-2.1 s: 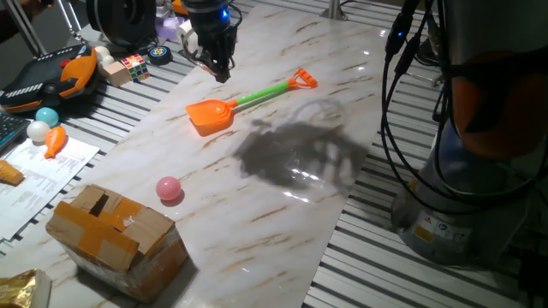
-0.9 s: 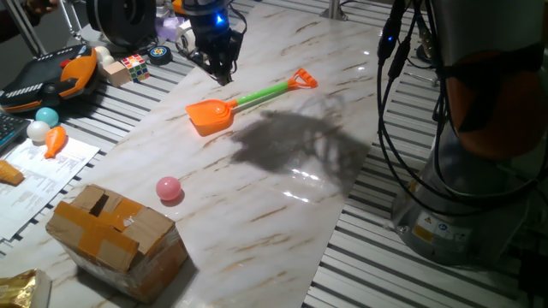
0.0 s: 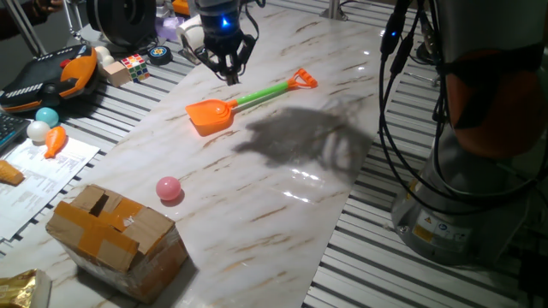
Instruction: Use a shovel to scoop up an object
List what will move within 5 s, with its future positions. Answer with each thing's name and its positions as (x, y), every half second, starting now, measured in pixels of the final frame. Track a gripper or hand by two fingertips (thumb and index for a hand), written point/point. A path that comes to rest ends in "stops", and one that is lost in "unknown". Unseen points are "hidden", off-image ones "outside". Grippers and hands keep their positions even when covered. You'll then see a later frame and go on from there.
gripper: (232, 85)/(233, 85) (234, 86)/(234, 86) (235, 87)/(235, 87) (236, 89)/(236, 89) (236, 89)/(236, 89) (234, 91)/(235, 91) (234, 93)/(234, 93) (238, 92)/(239, 92) (241, 88)/(241, 88) (244, 87)/(244, 87) (245, 87)/(245, 87)

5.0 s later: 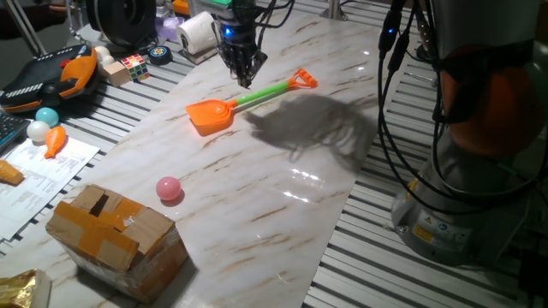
gripper: (245, 87)/(245, 87) (246, 87)/(246, 87) (247, 85)/(247, 85) (253, 82)/(253, 82) (256, 79)/(256, 79) (258, 80)/(258, 81) (259, 83)/(260, 83) (261, 87)/(261, 87) (261, 90)/(261, 90) (261, 91)/(261, 91) (257, 88)/(265, 93)

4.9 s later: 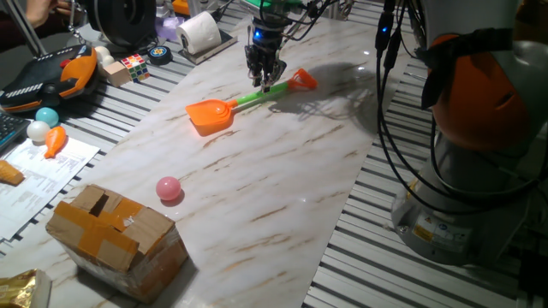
orange toy shovel with green shaft: (245, 100) (245, 100) (245, 100) (245, 100) (245, 100) (245, 100) (245, 101) (241, 95) (235, 89) (229, 92) (223, 94)
human hand: (63, 12)/(71, 8) (62, 12)/(71, 9) (62, 13)/(71, 10) (62, 13)/(72, 10) (63, 14)/(72, 10) (63, 15)/(73, 11) (63, 15)/(73, 12) (61, 13)/(70, 9) (57, 9)/(67, 5) (52, 9)/(62, 4) (49, 10)/(57, 5)
gripper: (259, 90)/(263, 92) (255, 87)/(266, 94) (253, 90)/(264, 97) (253, 92)/(263, 99) (255, 91)/(264, 97) (257, 94)/(264, 100) (257, 96)/(263, 100) (257, 94)/(261, 97) (251, 82)/(256, 85) (244, 81)/(249, 84) (238, 83)/(243, 86)

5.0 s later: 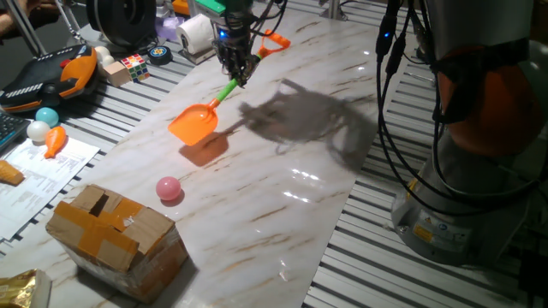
orange toy shovel with green shaft: (223, 94) (220, 96) (217, 101) (216, 109) (217, 117) (216, 123) (214, 125) (211, 127) (209, 131) (207, 136) (205, 141)
human hand: (49, 10)/(57, 5) (46, 11)/(55, 6) (43, 11)/(52, 6) (40, 13)/(49, 8) (38, 16)/(46, 11) (35, 18)/(43, 12) (33, 18)/(41, 12) (32, 18)/(39, 12) (30, 19)/(38, 13) stops
gripper: (237, 83)/(242, 86) (232, 84)/(238, 87) (228, 86)/(234, 89) (226, 95)/(232, 98) (226, 101)/(233, 103) (226, 105)/(232, 106) (223, 107)/(229, 108) (221, 110)/(227, 112) (218, 114)/(225, 116) (215, 118)/(222, 120) (214, 123)/(220, 126)

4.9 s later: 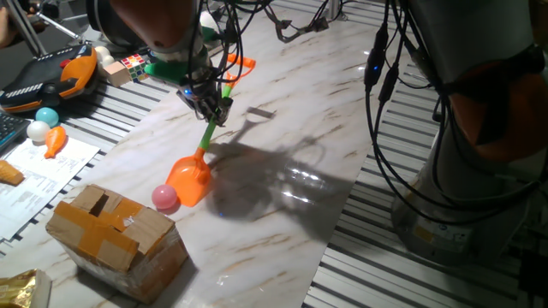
orange toy shovel with green shaft: (205, 140) (205, 143) (204, 144) (204, 144) (202, 146) (194, 150) (194, 146) (199, 133) (198, 121) (190, 126) (181, 141)
pink ball: (164, 197) (168, 200) (165, 204) (166, 201) (156, 202) (136, 201) (128, 194) (125, 179) (132, 182) (143, 191) (151, 200)
gripper: (214, 122)/(220, 125) (214, 125)/(221, 127) (214, 125)/(221, 127) (214, 124)/(221, 126) (211, 128)/(218, 131) (205, 133)/(211, 136) (204, 131)/(210, 134) (209, 117)/(215, 119) (209, 104)/(215, 107) (199, 108)/(205, 111) (191, 119)/(198, 121)

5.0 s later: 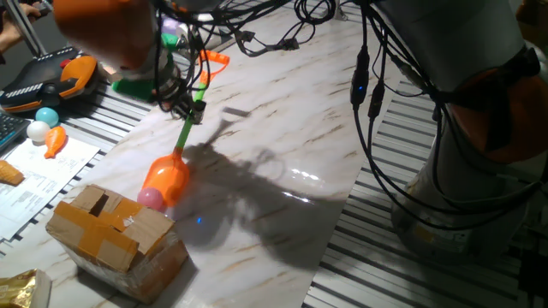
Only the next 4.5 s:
orange toy shovel with green shaft: (181, 141) (178, 153) (178, 158) (180, 163) (181, 163) (181, 158) (187, 145) (190, 132) (191, 128) (193, 128)
pink ball: (151, 200) (148, 209) (159, 213) (167, 210) (173, 199) (176, 182) (181, 166) (181, 154) (180, 149) (181, 148)
human hand: (22, 21)/(30, 13) (22, 22)/(30, 14) (24, 23)/(31, 15) (26, 24)/(34, 16) (29, 23)/(37, 16) (30, 21)/(39, 13) (34, 17)/(42, 11) (36, 15)/(45, 8) stops
gripper: (191, 119)/(198, 121) (185, 133)/(192, 135) (185, 140)/(192, 141) (187, 146)/(194, 147) (188, 146)/(195, 147) (192, 138)/(199, 140) (198, 126)/(205, 127) (203, 115)/(210, 117) stops

